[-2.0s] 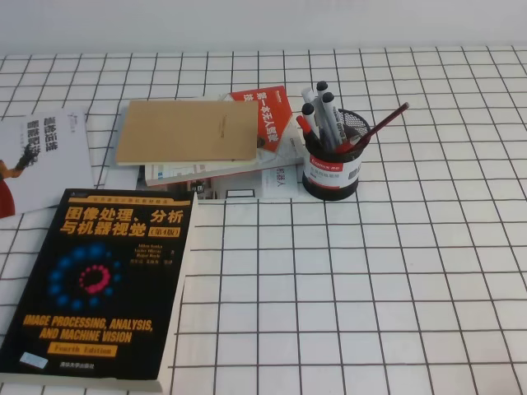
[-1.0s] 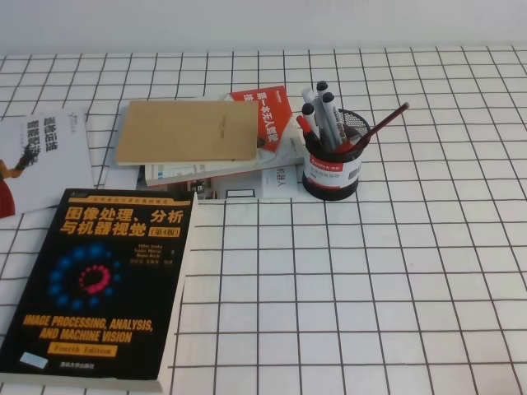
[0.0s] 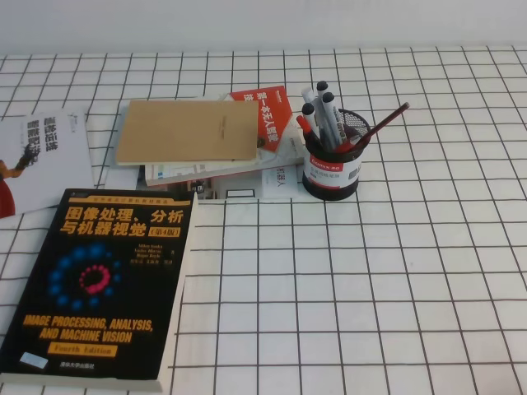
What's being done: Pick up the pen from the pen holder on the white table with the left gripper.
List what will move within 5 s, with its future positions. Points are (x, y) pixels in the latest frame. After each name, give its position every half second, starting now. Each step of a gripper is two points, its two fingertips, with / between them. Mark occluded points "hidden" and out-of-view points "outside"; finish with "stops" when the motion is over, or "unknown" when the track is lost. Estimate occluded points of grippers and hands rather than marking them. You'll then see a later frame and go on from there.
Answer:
red and black pen: (319, 148) (319, 148) (319, 148) (319, 148) (319, 148) (319, 148) (320, 148) (323, 124) (324, 60) (239, 108) (217, 244)
black robot gripper: outside outside (224, 138)/(227, 126) (291, 170)/(294, 160) (306, 132)/(301, 119) (314, 130)/(306, 118) (311, 127)/(308, 118) (314, 102)/(312, 94) (315, 36)/(314, 26) (234, 88)/(243, 77) (218, 197)/(228, 193)

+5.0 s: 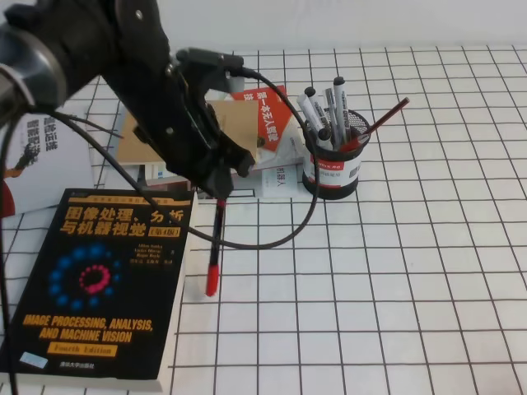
red and black pen: (217, 244) (236, 274) (210, 269) (200, 268) stops
black robot gripper: (218, 197)/(228, 193) (232, 227)/(242, 224) (215, 229)/(224, 226) (207, 220)/(229, 220) (187, 154)/(208, 159) (154, 132)/(170, 137) outside outside outside outside outside

